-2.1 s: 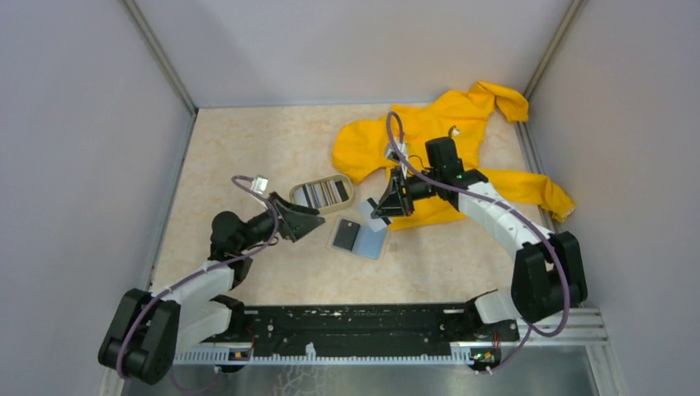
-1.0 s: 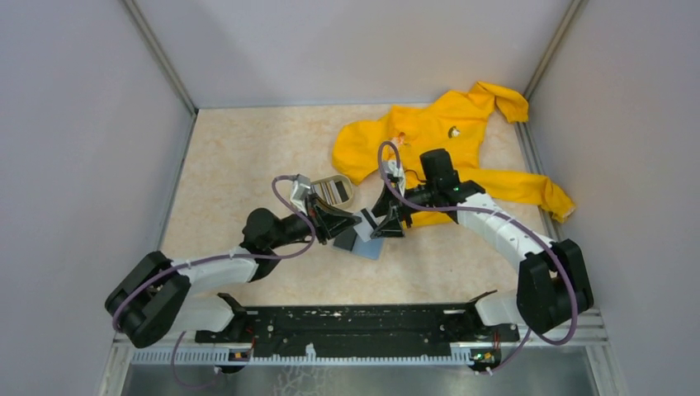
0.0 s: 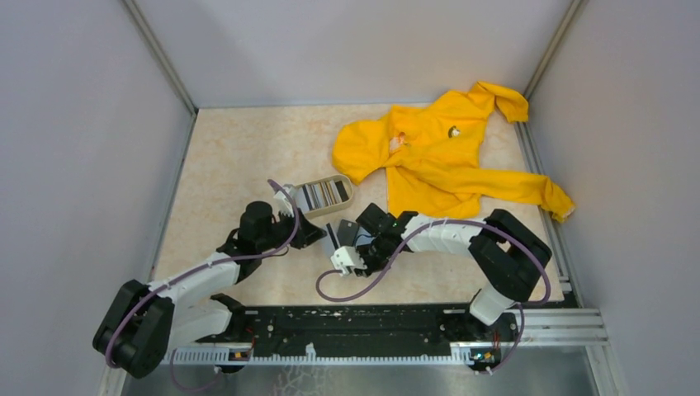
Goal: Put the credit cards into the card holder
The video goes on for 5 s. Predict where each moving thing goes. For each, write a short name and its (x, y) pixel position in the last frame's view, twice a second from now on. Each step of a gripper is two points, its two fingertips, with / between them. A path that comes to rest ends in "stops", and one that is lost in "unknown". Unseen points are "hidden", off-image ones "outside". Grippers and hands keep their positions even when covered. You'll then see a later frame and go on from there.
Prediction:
silver credit card with black stripe: (332, 240) (338, 239) (344, 237) (345, 236) (347, 236) (350, 235) (353, 234) (357, 234) stops
robot's left gripper: (326, 233)/(326, 233) (329, 233)/(329, 233) (339, 231)/(339, 231) (338, 227)/(338, 227) (341, 225)/(341, 225) (344, 227)/(344, 227) (348, 228)/(348, 228) (350, 231)/(350, 231) (353, 229)/(353, 229) stops
robot's right gripper: (365, 275)/(363, 272) (381, 252)/(380, 250) (382, 240)/(381, 235) (378, 227)/(379, 220) (383, 231)/(385, 224) stops

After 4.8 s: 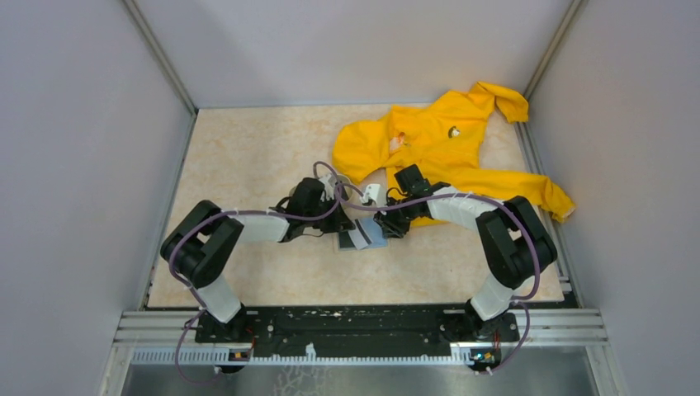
robot's right gripper: (384, 236)/(386, 229) (383, 235)/(385, 228) (383, 235)/(385, 227) (382, 235)/(384, 227) (382, 235)/(384, 227) (382, 235)/(384, 227) (381, 234)/(384, 226) (382, 228)/(384, 220) (372, 231)/(374, 224) (349, 239)/(349, 238) (341, 229)/(341, 227)

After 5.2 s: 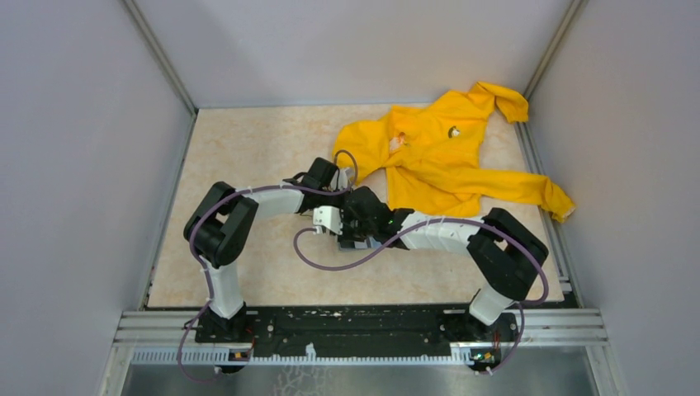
beige card holder with blue lining: (362, 233) (362, 233) (362, 233) (361, 234) (348, 237) stops
robot's left gripper: (357, 228)/(361, 227) (357, 228)/(361, 228) (357, 228)/(361, 227) (356, 228)/(361, 227) (344, 229)/(353, 229) (324, 218)/(341, 225) (317, 248)/(332, 248) (310, 255)/(324, 248) (313, 257)/(326, 248) (316, 257)/(326, 247) (322, 254)/(331, 245)
robot's right gripper: (340, 229)/(340, 228) (348, 236)/(348, 235) (352, 235)/(352, 234) (360, 234)/(360, 233) (359, 239)/(358, 237) (367, 223)/(366, 214) (364, 220)/(366, 212) (366, 222)/(371, 215) (368, 226)/(373, 220) stops

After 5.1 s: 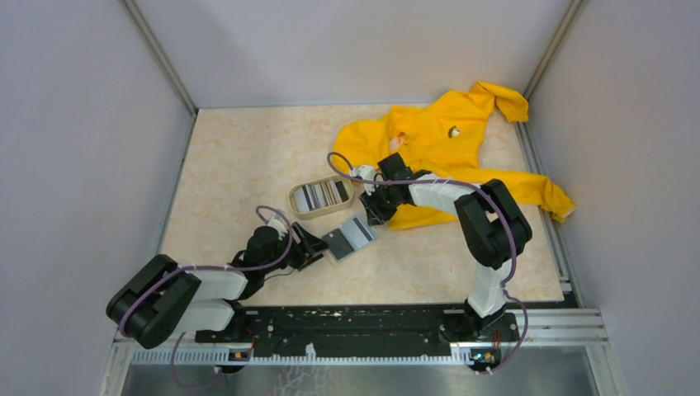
robot's left gripper: (322, 254)/(331, 244) (322, 249)/(331, 241) (322, 248)/(330, 240) (322, 245)/(330, 239) (323, 244)/(330, 239) (325, 243)/(332, 237) (326, 244)/(333, 239) (327, 243)/(332, 239) (337, 239)/(342, 235) (345, 236)/(350, 233) (347, 239)/(353, 236)
robot's right gripper: (369, 224)/(372, 220) (367, 226)/(370, 222) (367, 227)/(370, 223) (366, 230)/(369, 227) (366, 235)/(368, 232) (364, 238)/(367, 235) (363, 239)/(366, 236) (362, 240)/(365, 236) (362, 241)/(364, 238) (370, 221)/(375, 213) (379, 229)/(383, 222)

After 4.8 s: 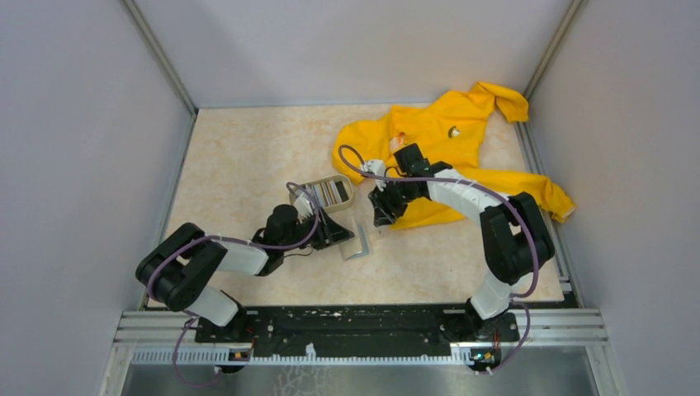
robot's left gripper: (348, 237)/(353, 234) (350, 239)/(354, 237) (358, 240)/(358, 240) (361, 241)/(362, 240) (337, 218)/(355, 223) (321, 233)/(340, 245) (327, 229)/(340, 237) (345, 236)/(348, 238) (347, 254)/(348, 255) (330, 238)/(346, 243) (359, 240)/(362, 242)
robot's right gripper: (376, 224)/(381, 215) (381, 233)/(383, 231) (371, 224)/(372, 223) (366, 233)/(366, 232) (366, 232)/(366, 231) (366, 233)/(366, 233) (366, 234)/(367, 233) (367, 234)/(367, 233) (369, 235)/(370, 233) (368, 229)/(370, 223) (368, 226)/(369, 222)

